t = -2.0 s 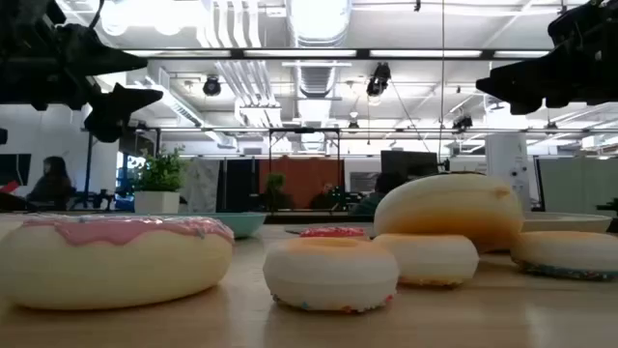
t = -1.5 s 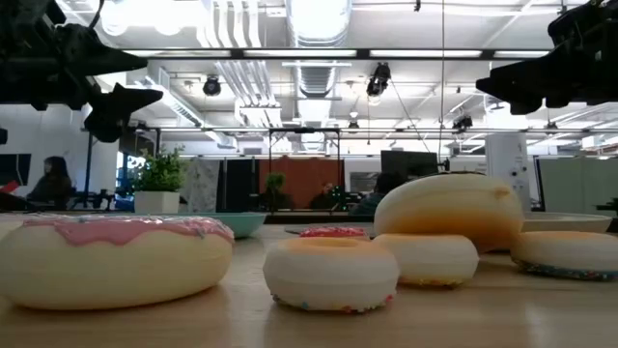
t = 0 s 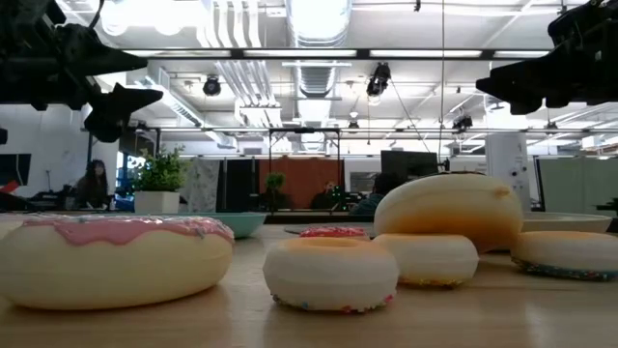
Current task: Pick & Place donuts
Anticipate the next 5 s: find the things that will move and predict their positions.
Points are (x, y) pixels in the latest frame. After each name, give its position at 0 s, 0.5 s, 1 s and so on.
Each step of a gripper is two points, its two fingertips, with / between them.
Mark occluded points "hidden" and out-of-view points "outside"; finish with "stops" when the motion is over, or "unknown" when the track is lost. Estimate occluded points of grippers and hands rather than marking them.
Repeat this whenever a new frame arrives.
robot's left gripper: (159, 103)/(147, 78) (159, 103)/(147, 78) (163, 91)/(159, 57) (165, 92)/(162, 59) (165, 97)/(162, 64) (165, 97)/(162, 64) stops
robot's right gripper: (488, 76)/(476, 84) (489, 60)/(482, 92) (475, 41)/(476, 71) outside outside outside outside outside outside outside (605, 153)/(605, 153)

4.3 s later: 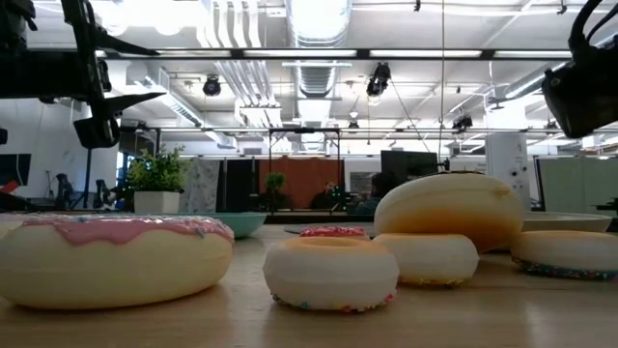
robot's left gripper: (165, 101)/(163, 68) (165, 102)/(163, 69) (165, 101)/(163, 68) (165, 101)/(164, 68) (164, 91)/(164, 58) (181, 90)/(181, 58) (177, 110)/(178, 78) stops
robot's right gripper: outside outside (530, 203)/(530, 203) (540, 200)/(548, 208) (516, 124)/(506, 142) outside/(573, 126) outside/(567, 192) outside/(563, 169) outside/(608, 215) outside/(590, 232) outside/(570, 229)

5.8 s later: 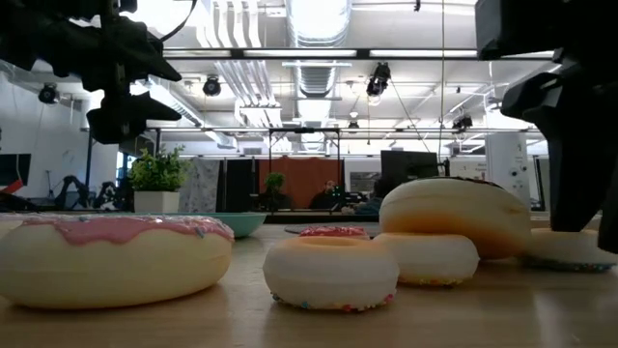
small blue-frosted donut: (569, 250) (577, 250) (477, 41) hidden hidden hidden hidden hidden (402, 72) hidden hidden
robot's left gripper: (177, 113)/(178, 82) (177, 113)/(178, 81) (186, 95)/(184, 62) (261, 35)/outside outside outside outside outside (404, 80)/(404, 79) (452, 196)/(452, 192) (452, 212)/(460, 195)
robot's right gripper: (608, 254)/(564, 238) (591, 251)/(585, 248) (455, 23)/(456, 23) outside outside outside outside outside (465, 7)/(483, 37) (498, 12)/(519, 35) (504, 28)/(526, 50)

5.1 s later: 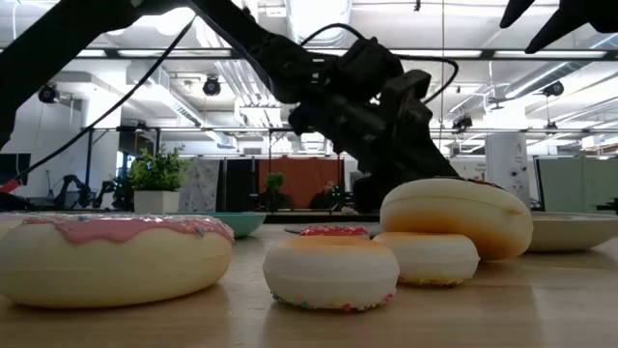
small blue-frosted donut: hidden hidden hidden hidden (451, 100) (420, 46) (409, 11) (419, 14) (424, 19) (439, 22) (529, 89)
robot's left gripper: (451, 204)/(459, 188) (439, 194)/(447, 182) (439, 214)/(447, 210) (448, 234)/(458, 231) (453, 210)/(454, 209) (398, 34)/(398, 34) (418, 18)/(418, 18) (424, 23)/(424, 23) (424, 24)/(424, 23) (437, 37)/(434, 25) (386, 116)/(383, 85)
robot's right gripper: (504, 29)/(526, 51) (520, 33)/(541, 55) (522, 41)/(543, 62) (522, 40)/(543, 62) (523, 34)/(543, 57) outside/(463, 18) outside/(434, 7) outside/(416, 0) outside/(425, 7) (447, 12)/(447, 12) (552, 73)/(552, 73)

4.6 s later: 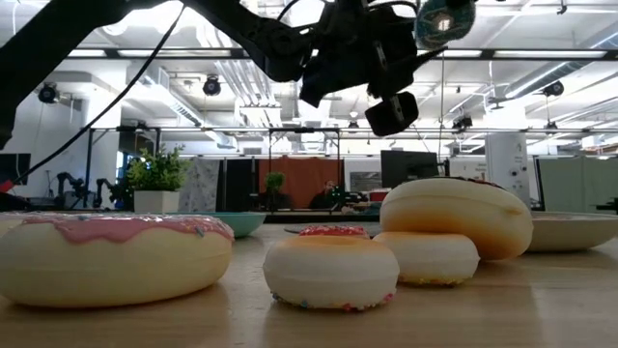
small blue-frosted donut: (444, 22) (550, 105) (502, 197) hidden hidden hidden hidden hidden hidden hidden hidden
small red-frosted donut: (333, 242) (333, 242) (333, 242) (333, 242) (333, 242) (333, 242) (333, 242) (329, 242) (349, 211) (380, 170) hidden
robot's left gripper: (441, 46)/(435, 24) (364, 113)/(359, 85) (325, 47)/(321, 18) (301, 69)/(301, 44) (299, 77)/(300, 53) (287, 162)/(287, 141) (321, 199)/(327, 183) (307, 248)/(320, 240) (319, 257)/(324, 256) (398, 132)/(398, 132) (430, 212)/(430, 212)
robot's right gripper: (452, 9)/(452, 9) (542, 90)/(542, 90) (493, 185)/(493, 185) (478, 217)/(479, 219) (470, 175)/(478, 178) (481, 96)/(477, 108) (552, 74)/(542, 84) (592, 71)/(575, 80) (610, 80)/(595, 89) (601, 31)/(595, 47) (610, 44)/(606, 56)

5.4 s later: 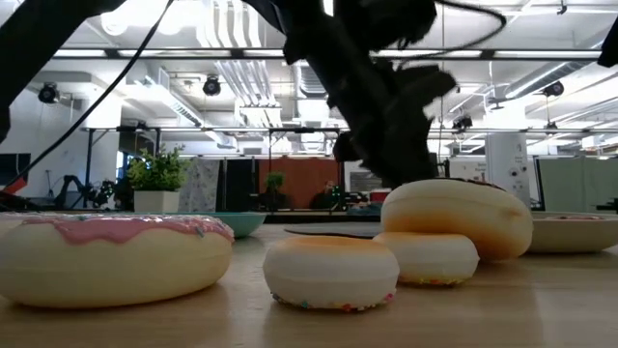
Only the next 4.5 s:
large chocolate-frosted donut: (458, 219) (458, 219) (458, 219) (458, 219) (458, 219) (458, 219) (458, 220) (453, 220) (433, 217) (383, 151)
small donut with multicoloured sprinkles: (331, 275) (331, 275) (331, 275) (331, 275) (331, 275) (331, 275) (331, 275) (328, 275) (318, 276) (318, 276)
small yellow-frosted donut: (425, 259) (425, 259) (425, 259) (425, 259) (425, 259) (425, 259) (425, 259) (419, 259) (397, 260) (397, 260)
robot's left gripper: (422, 196)/(430, 195) (428, 161)/(437, 156) (348, 98)/(353, 85) (317, 77)/(321, 62) (303, 99)/(307, 86) (301, 150)/(303, 132) (311, 145)/(312, 119) (273, 131)/(271, 105) (260, 128)/(255, 102) (264, 82)/(263, 52)
robot's right gripper: (611, 50)/(607, 62) (616, 82)/(609, 93) (498, 172)/(498, 172) (509, 227)/(509, 227) (469, 206)/(469, 206) (561, 79)/(538, 95) (589, 170)/(496, 164) (532, 246)/(461, 221) (471, 224)/(439, 207) (395, 150)/(394, 149)

